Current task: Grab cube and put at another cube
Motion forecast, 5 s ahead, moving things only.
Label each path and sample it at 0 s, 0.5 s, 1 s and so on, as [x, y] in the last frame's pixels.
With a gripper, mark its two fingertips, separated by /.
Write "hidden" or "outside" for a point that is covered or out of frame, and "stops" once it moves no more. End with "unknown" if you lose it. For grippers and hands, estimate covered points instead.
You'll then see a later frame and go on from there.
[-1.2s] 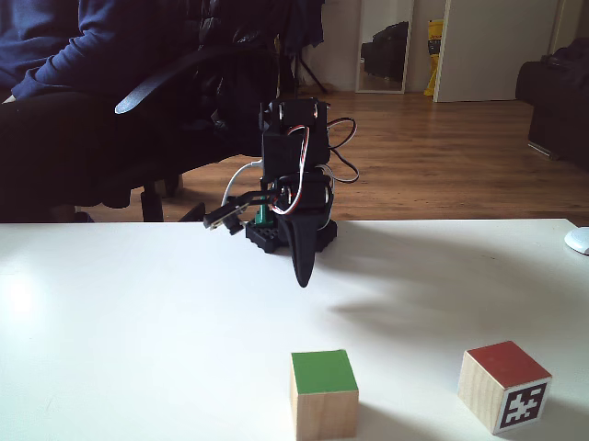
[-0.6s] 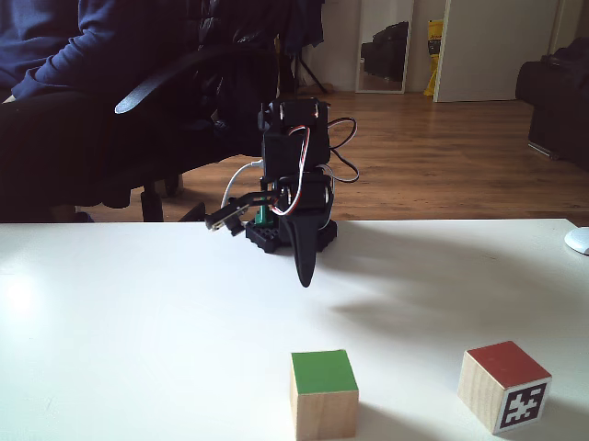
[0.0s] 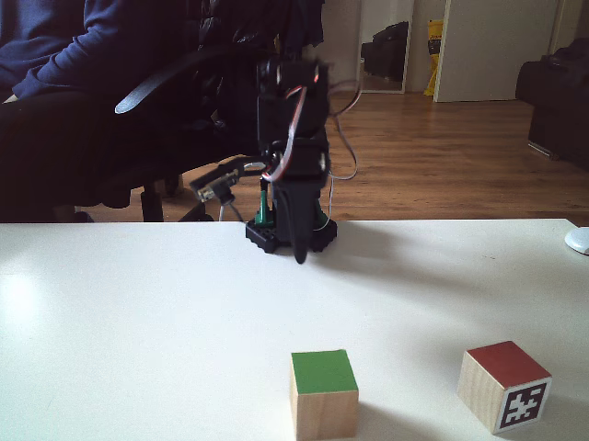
green-topped wooden cube: [324, 394] [324, 394] [324, 394] [324, 394] [324, 391] [325, 388] [388, 342] [493, 267] [521, 298] [516, 314] [510, 330]
gripper: [301, 264]/[301, 264] [317, 279]/[330, 294] [319, 312]/[337, 347] [306, 358]/[321, 410] [301, 373]/[313, 425] [308, 380]/[319, 420] [344, 346]/[357, 368] [474, 276]/[510, 285] [495, 303]/[534, 316] [482, 321]/[519, 337] [478, 330]/[521, 354]

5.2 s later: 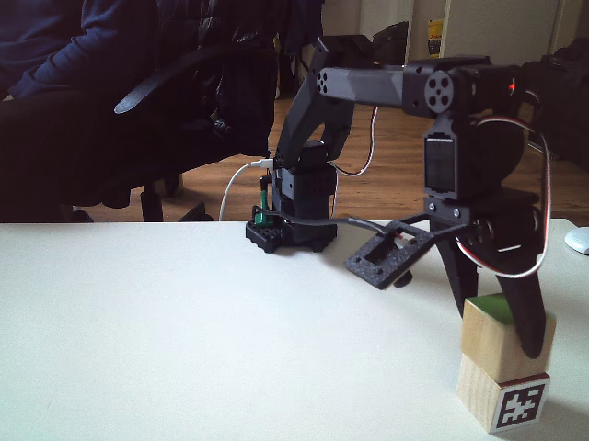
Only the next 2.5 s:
gripper: [476, 328]/[527, 357] [472, 270]/[532, 297] [341, 302]/[344, 302] [306, 325]/[306, 325] [312, 284]/[312, 284] [310, 283]/[310, 283]

